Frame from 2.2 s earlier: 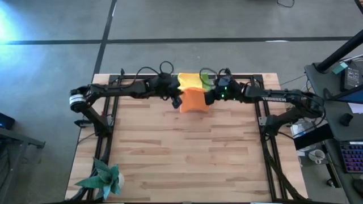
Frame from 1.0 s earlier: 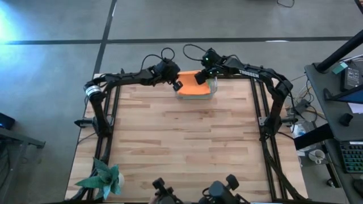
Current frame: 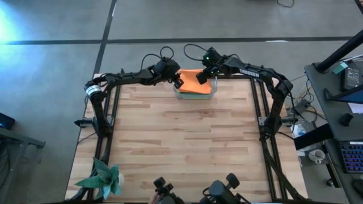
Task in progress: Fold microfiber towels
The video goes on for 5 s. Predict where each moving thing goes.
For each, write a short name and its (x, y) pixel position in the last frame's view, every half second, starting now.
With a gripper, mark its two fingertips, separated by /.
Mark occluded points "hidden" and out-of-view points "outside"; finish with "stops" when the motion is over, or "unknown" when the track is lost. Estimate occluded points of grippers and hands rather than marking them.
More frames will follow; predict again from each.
robot's left gripper: (177, 70)/(180, 73) (174, 65)/(178, 69) (171, 65)/(174, 69) (171, 67)/(174, 72) (170, 76)/(173, 81) (166, 96)/(167, 101) (155, 112)/(155, 112) (149, 118)/(149, 118) (145, 121)/(145, 121) stops
robot's right gripper: (205, 74)/(205, 74) (204, 74)/(204, 73) (203, 71)/(203, 71) (203, 73)/(206, 70) (208, 76)/(213, 71) (201, 80)/(205, 75) (193, 95)/(197, 91) (189, 106)/(192, 101) (191, 108)/(193, 102) (218, 89)/(222, 83) (227, 97)/(229, 94)

